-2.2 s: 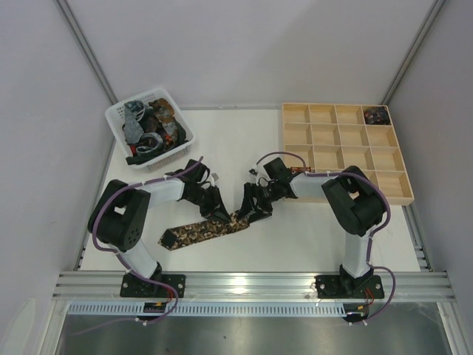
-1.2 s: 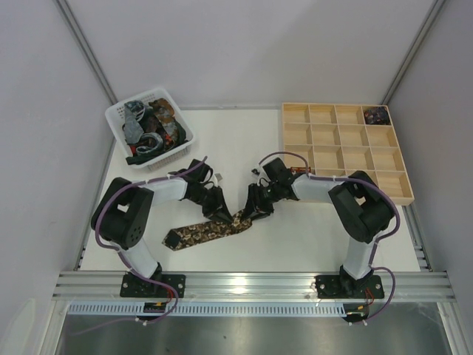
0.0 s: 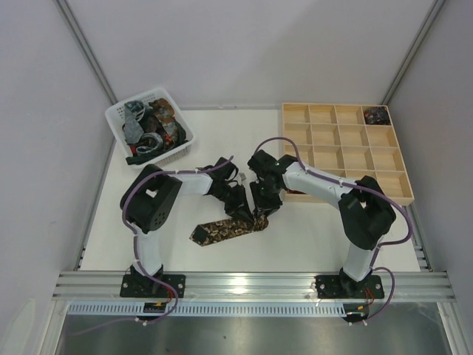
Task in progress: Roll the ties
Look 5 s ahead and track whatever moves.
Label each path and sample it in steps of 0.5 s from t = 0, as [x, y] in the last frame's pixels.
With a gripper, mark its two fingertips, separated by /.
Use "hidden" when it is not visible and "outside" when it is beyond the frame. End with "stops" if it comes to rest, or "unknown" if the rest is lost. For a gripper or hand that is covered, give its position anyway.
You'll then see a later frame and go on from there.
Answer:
robot's left gripper: [253, 221]/[254, 221] [241, 221]/[242, 220] [227, 223]/[228, 223] [226, 221]/[227, 221] [228, 222]/[229, 221] [236, 226]/[238, 225] [232, 227]/[233, 227] [231, 228]/[232, 227] [228, 223]/[230, 222] [225, 221]/[227, 220] [217, 213]/[220, 211]
robot's right gripper: [258, 217]/[263, 217] [250, 222]/[256, 220] [242, 224]/[254, 221] [230, 226]/[241, 223] [232, 217]/[246, 215] [245, 220]/[259, 222] [242, 223]/[253, 226] [239, 224]/[245, 226] [240, 223]/[244, 225] [240, 222]/[256, 226] [242, 234]/[247, 210]

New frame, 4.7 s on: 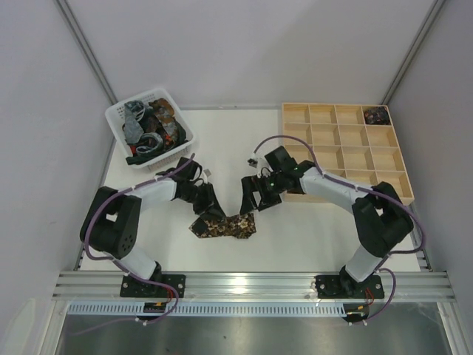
robot's left gripper: [222, 218]/[225, 216] [214, 216]/[217, 214] [213, 220]/[216, 217] [212, 219]/[215, 216] [212, 218]/[215, 215] [212, 218]/[215, 216] [212, 219]/[215, 216] [215, 216]/[218, 213] [230, 217]/[232, 215] stops
robot's right gripper: [241, 214]/[258, 210] [247, 229]/[246, 205] [243, 233]/[240, 209] [244, 237]/[240, 214] [245, 239]/[241, 216] [243, 234]/[242, 223] [243, 238]/[242, 215] [239, 210]/[250, 189] [253, 203]/[265, 204] [248, 211]/[260, 217] [248, 217]/[257, 223]

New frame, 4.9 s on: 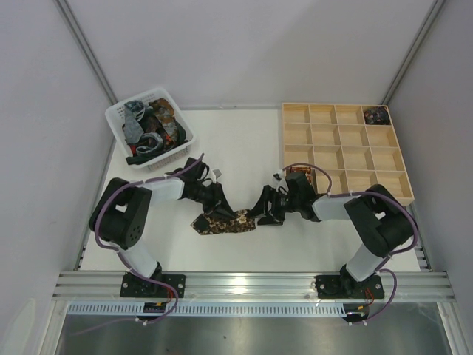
brown floral tie: [224, 222] [224, 222] [222, 221] [232, 222] [243, 222] [251, 222] [251, 223] [248, 223] stops
robot's left gripper: [233, 217]/[235, 216] [232, 218]/[234, 217] [232, 217]/[233, 216] [229, 217]/[231, 216] [226, 217]/[228, 216] [230, 228]/[231, 227] [250, 218]/[251, 218] [255, 220]/[256, 219] [253, 222]/[254, 221] [245, 221]/[248, 220] [222, 227]/[224, 226]
robot's right gripper: [248, 216]/[257, 222] [242, 218]/[250, 224] [240, 220]/[244, 225] [242, 217]/[246, 219] [255, 220]/[261, 221] [267, 218]/[274, 218] [267, 220]/[274, 219] [262, 219]/[269, 218] [256, 220]/[264, 218] [255, 220]/[263, 217] [248, 221]/[261, 217]

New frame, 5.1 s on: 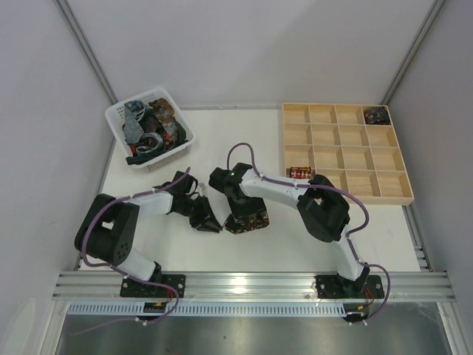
brown floral tie: [247, 222] [240, 223] [237, 223] [233, 223] [229, 225] [228, 224] [228, 223] [228, 220] [226, 211] stops
robot's left gripper: [219, 230]/[221, 228] [214, 227]/[216, 226] [212, 229]/[213, 228] [211, 229]/[213, 228] [210, 234]/[211, 233] [212, 233]/[212, 233] [213, 232]/[213, 232] [212, 231]/[212, 231] [209, 222]/[210, 222] [211, 185]/[211, 185] [221, 188]/[221, 188]
robot's right gripper: [247, 222]/[262, 216] [238, 223]/[254, 217] [236, 223]/[252, 216] [231, 224]/[246, 216] [225, 226]/[240, 218] [224, 223]/[239, 216] [219, 223]/[233, 215] [220, 232]/[234, 226] [219, 209]/[235, 204] [258, 206]/[259, 206] [247, 221]/[247, 221]

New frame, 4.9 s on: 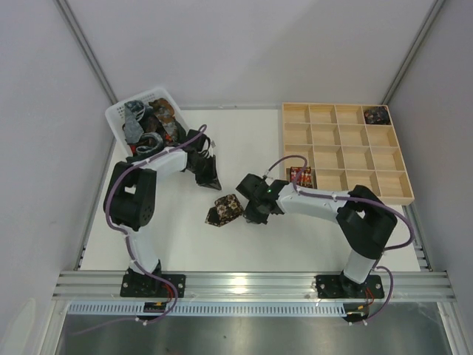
brown floral tie: [225, 210] [225, 210] [219, 209] [219, 208] [220, 208] [219, 208] [218, 207] [216, 208] [215, 208] [214, 208] [217, 195]
robot's left gripper: [220, 188]/[220, 188] [227, 191]/[227, 191] [227, 200]/[227, 200] [213, 188]/[216, 188] [220, 183]/[221, 183] [226, 192]/[226, 192] [219, 206]/[219, 206] [215, 210]/[215, 210] [212, 211]/[212, 211] stops
robot's right gripper: [249, 220]/[249, 220] [239, 221]/[239, 221] [231, 215]/[231, 215] [243, 217]/[243, 217] [246, 200]/[267, 198] [236, 191]/[251, 190] [228, 193]/[239, 195] [223, 199]/[232, 203] [216, 206]/[224, 209] [214, 207]/[219, 210] [213, 206]/[218, 207]

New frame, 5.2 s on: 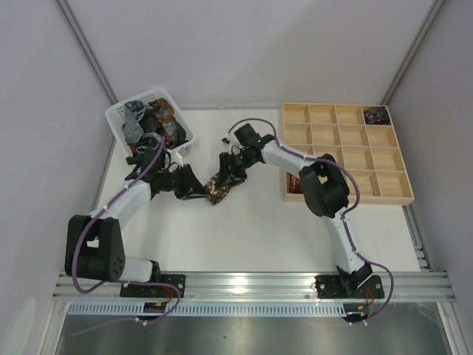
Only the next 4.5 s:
brown floral tie: [219, 188] [277, 146] [315, 148] [321, 155] [327, 156] [327, 157] stops
robot's left gripper: [207, 195]/[209, 193] [209, 198]/[210, 197] [211, 201]/[212, 200] [212, 199]/[213, 198] [213, 199]/[213, 198] [213, 200]/[214, 199] [213, 201]/[213, 200] [212, 201]/[213, 200] [209, 208]/[212, 206] [208, 224]/[214, 219]
robot's right gripper: [218, 188]/[224, 189] [279, 145]/[285, 149] [318, 144]/[324, 149] [321, 154]/[327, 159] [326, 155]/[333, 159] [323, 161]/[331, 163] [320, 161]/[331, 163] [317, 160]/[334, 163] [325, 139]/[350, 145] [291, 205]/[314, 208]

